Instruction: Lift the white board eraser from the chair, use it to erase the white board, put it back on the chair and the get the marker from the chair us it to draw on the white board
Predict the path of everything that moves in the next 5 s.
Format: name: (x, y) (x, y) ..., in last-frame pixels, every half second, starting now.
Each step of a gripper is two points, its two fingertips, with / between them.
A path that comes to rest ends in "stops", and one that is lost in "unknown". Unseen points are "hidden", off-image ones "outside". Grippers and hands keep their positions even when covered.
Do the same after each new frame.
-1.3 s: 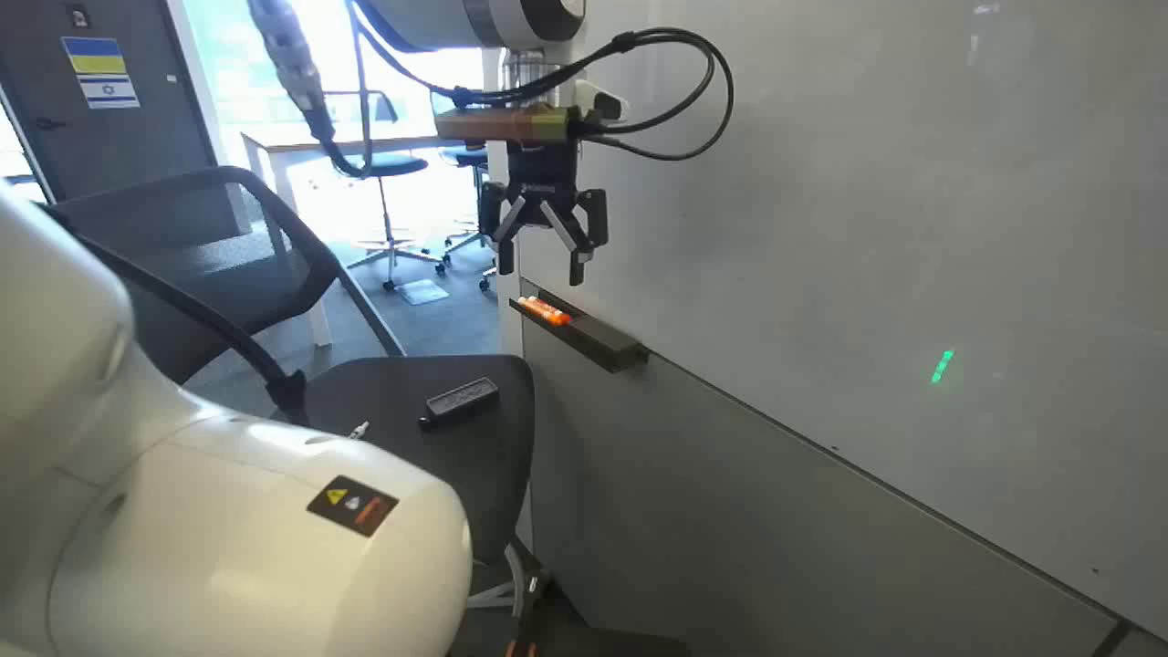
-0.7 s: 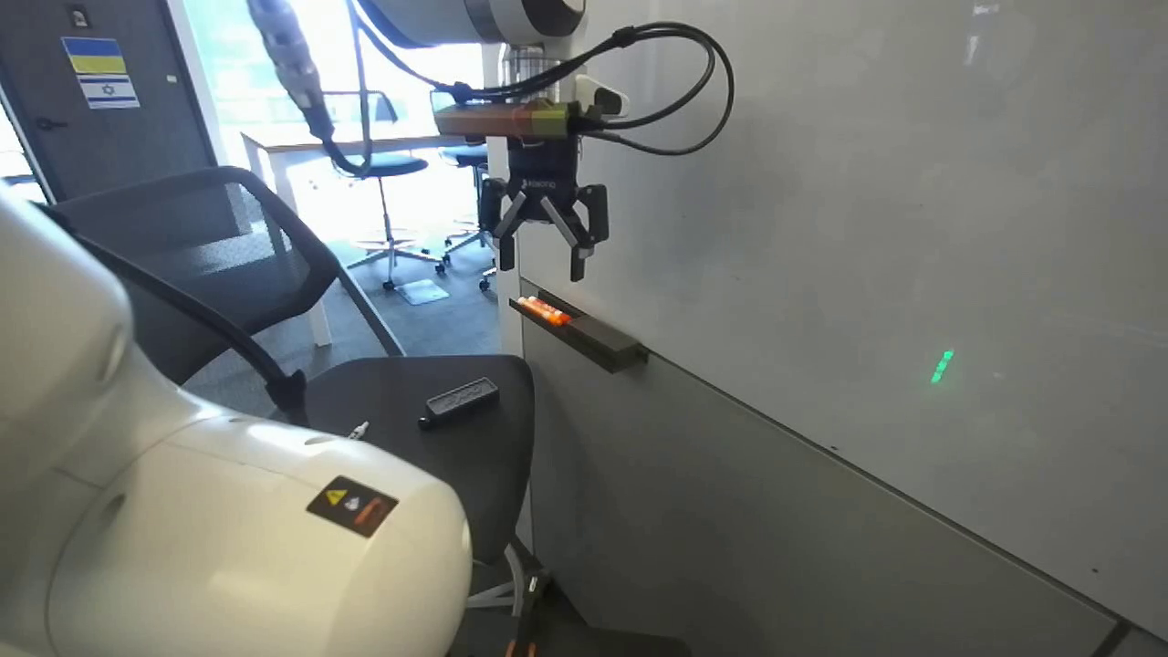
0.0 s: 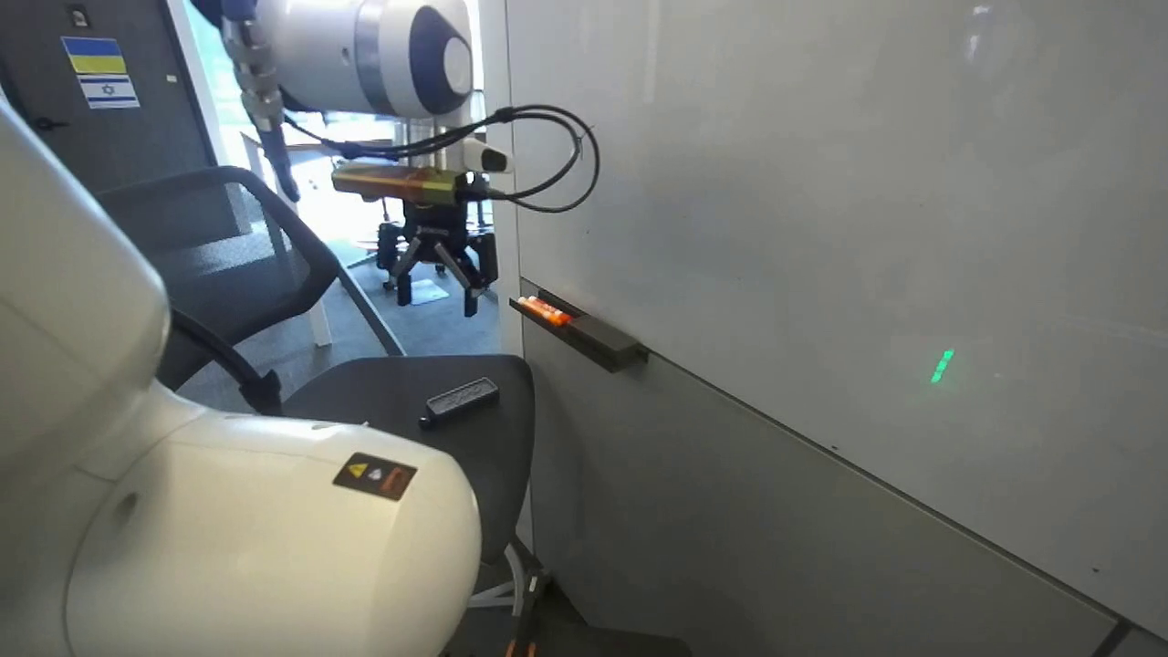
black whiteboard eraser: (462, 400) (462, 400) (462, 400) (462, 400) (462, 400) (462, 401) (463, 402) (464, 401) (469, 369) (491, 263) (510, 190)
gripper: (473, 314)/(412, 305) (450, 355)/(404, 348) (437, 386)/(405, 369) (443, 395)/(416, 378) (470, 393)/(443, 377) (485, 399)/(457, 382) (484, 411)/(457, 393) (476, 410)/(460, 400) (484, 370)/(464, 366) (510, 262)/(487, 270) (510, 156)/(489, 173)

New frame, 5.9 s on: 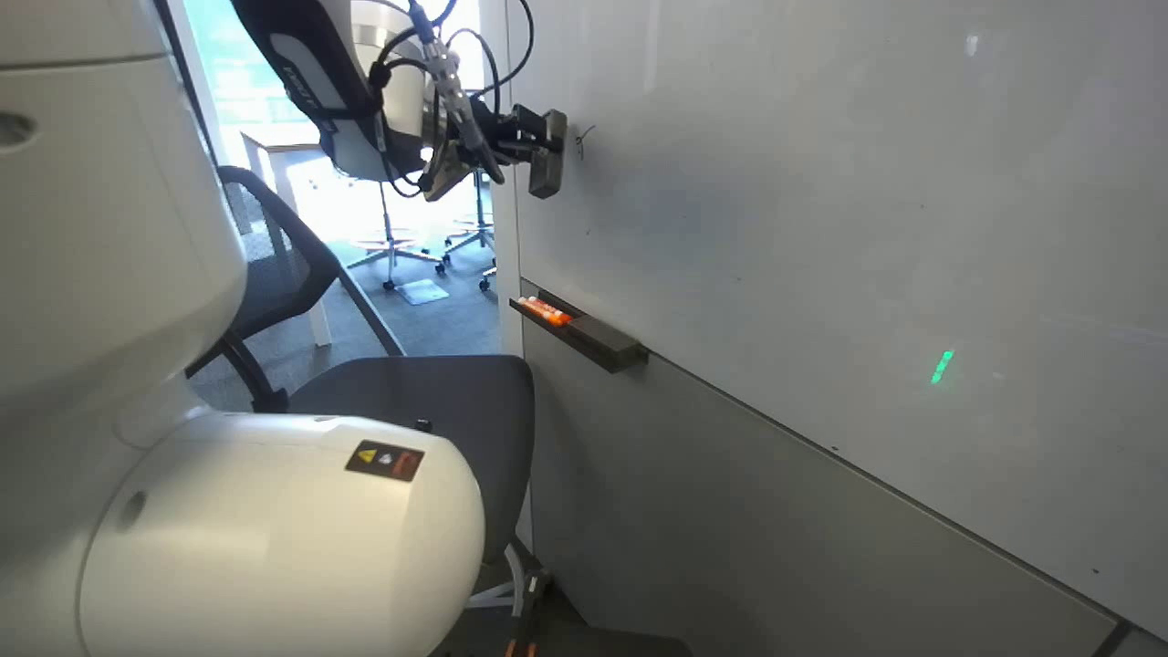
black whiteboard eraser: (548, 155) (565, 158) (582, 162) (597, 160) (543, 156) (535, 160) (551, 167) (566, 174) (590, 166) (589, 171) (520, 225)
gripper: (557, 143)/(539, 156) (566, 154)/(549, 161) (587, 159)/(570, 162) (609, 155)/(594, 156) (557, 148)/(540, 151) (532, 153)/(516, 157) (550, 156)/(533, 160) (572, 170)/(555, 174) (601, 163)/(582, 165) (604, 160)/(584, 161) (536, 218)/(519, 217)

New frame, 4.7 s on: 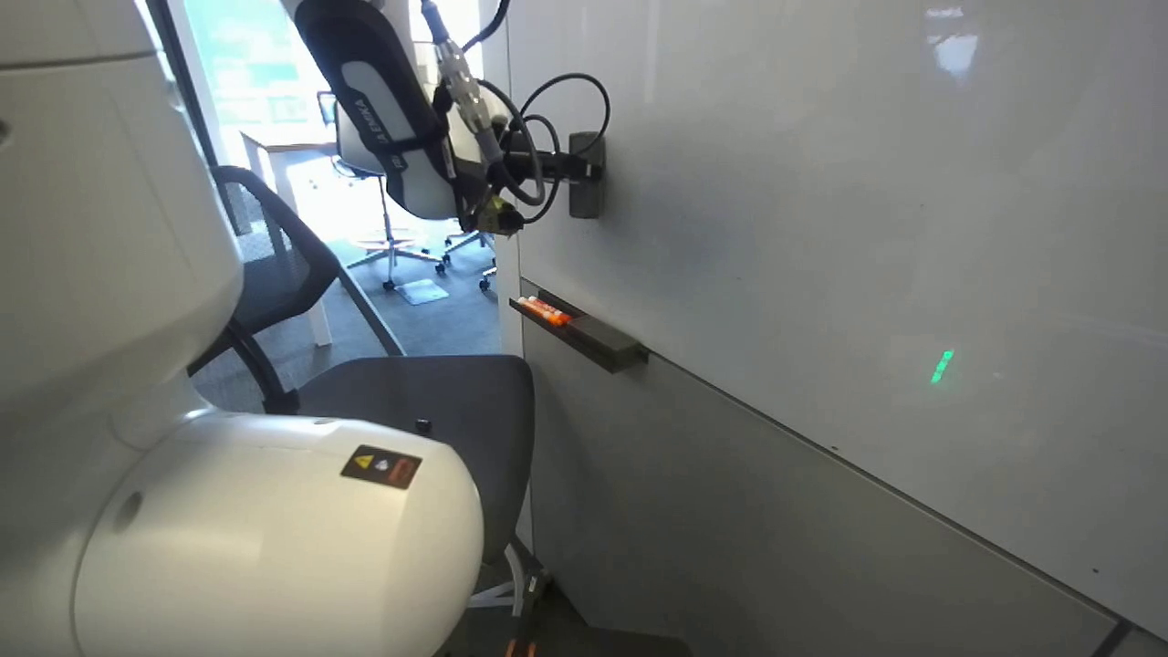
black whiteboard eraser: (586, 175) (487, 249) (414, 326) (397, 374) (410, 377) (424, 378) (425, 388) stops
gripper: (595, 172)/(576, 173) (497, 245)/(480, 244) (424, 326)/(404, 325) (414, 376)/(389, 379) (430, 373)/(402, 379) (442, 379)/(407, 386) (427, 375)/(379, 382) (402, 367)/(351, 371) (355, 373)/(299, 374) (357, 379)/(300, 380) (356, 416)/(301, 413)

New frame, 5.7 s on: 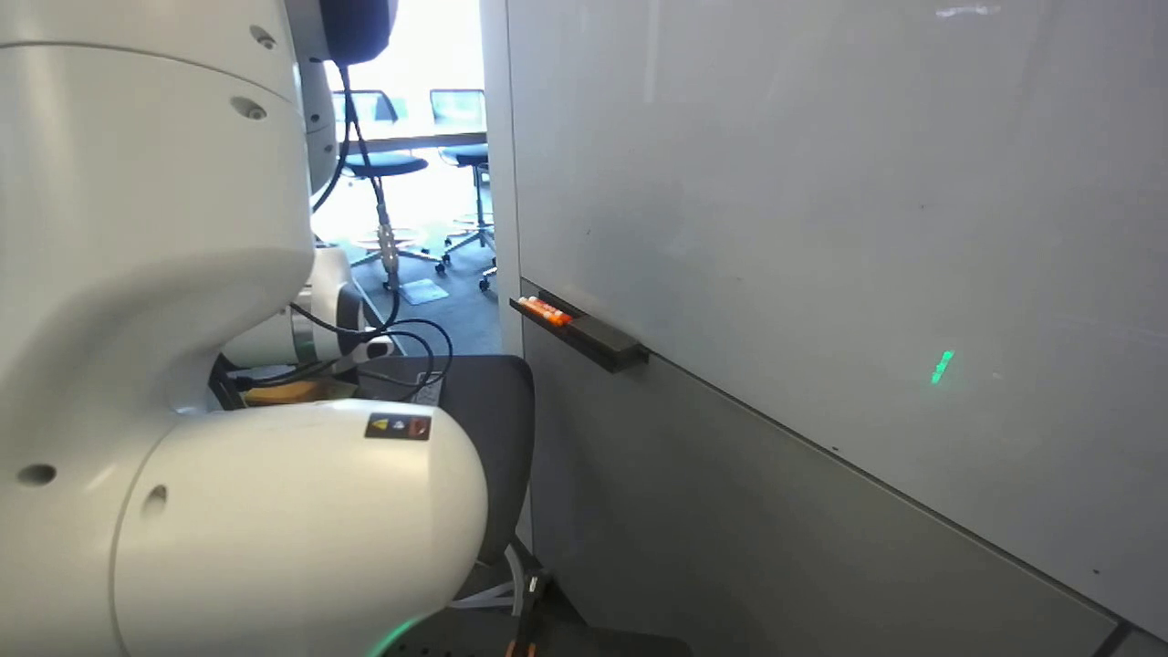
white marker with black tip: hidden hidden hidden hidden (358, 370) (399, 313) (442, 266) (483, 230) (513, 209) (531, 199) (538, 199)
gripper: (365, 458)/(316, 455) (353, 454)/(333, 453) (348, 454)/(337, 454) (348, 432)/(337, 431) (357, 388)/(346, 386) (399, 329)/(389, 327) (447, 262)/(437, 260) (487, 234)/(478, 232) (513, 217)/(504, 215) (535, 208)/(526, 206) (538, 206)/(530, 204)

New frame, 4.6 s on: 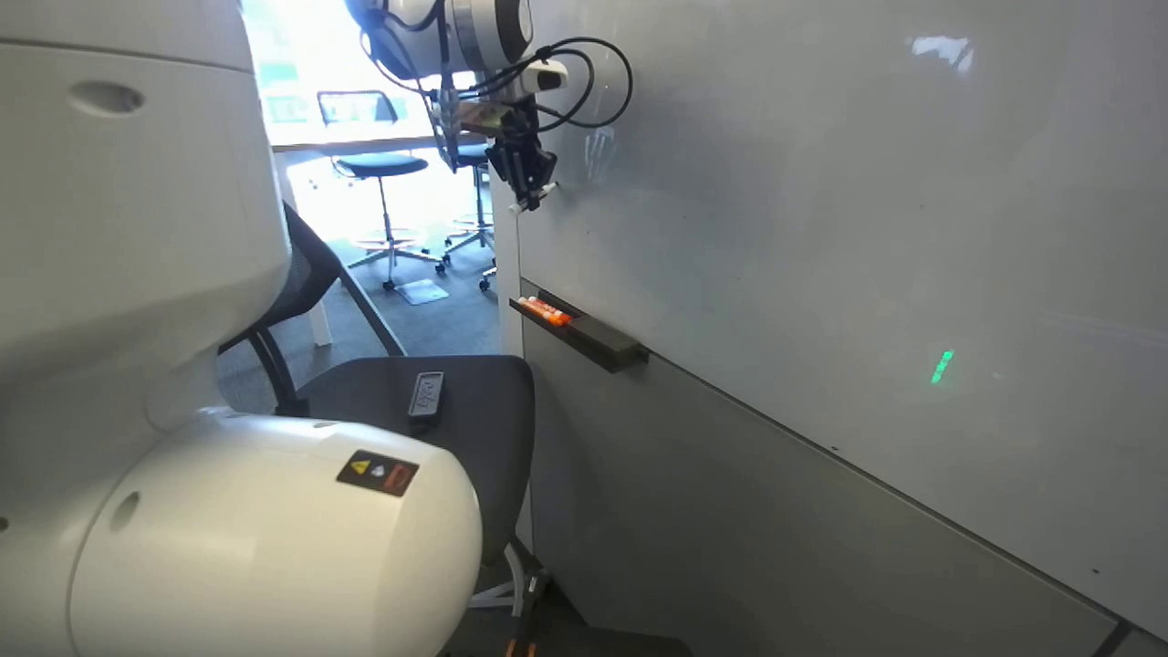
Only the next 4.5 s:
white marker with black tip: (535, 197) (541, 201) (547, 224) (532, 218) (507, 190) (518, 188) (485, 227) (444, 284) hidden hidden
gripper: (535, 208)/(526, 206) (540, 207)/(532, 205) (551, 237)/(543, 235) (527, 245)/(519, 243) (508, 200)/(500, 199) (520, 195)/(512, 194) (490, 220)/(482, 218) (449, 293)/(440, 290) (391, 389)/(381, 386) (374, 450)/(351, 445)

